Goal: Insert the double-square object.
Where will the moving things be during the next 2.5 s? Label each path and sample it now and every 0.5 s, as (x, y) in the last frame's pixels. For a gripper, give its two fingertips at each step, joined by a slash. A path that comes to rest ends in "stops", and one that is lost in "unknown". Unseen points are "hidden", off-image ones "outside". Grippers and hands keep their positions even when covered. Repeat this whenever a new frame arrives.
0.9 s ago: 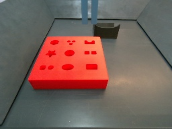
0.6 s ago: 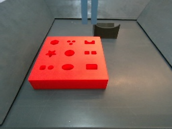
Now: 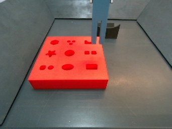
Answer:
blue double-square peg: (100, 15) (96, 20) (93, 25) (93, 32) (94, 39) (94, 43)
robot gripper: (91, 3)/(111, 3) (88, 10)/(107, 11) (85, 18)/(102, 19) (86, 25)/(102, 26) (87, 32)/(102, 33) (87, 36)/(102, 37)

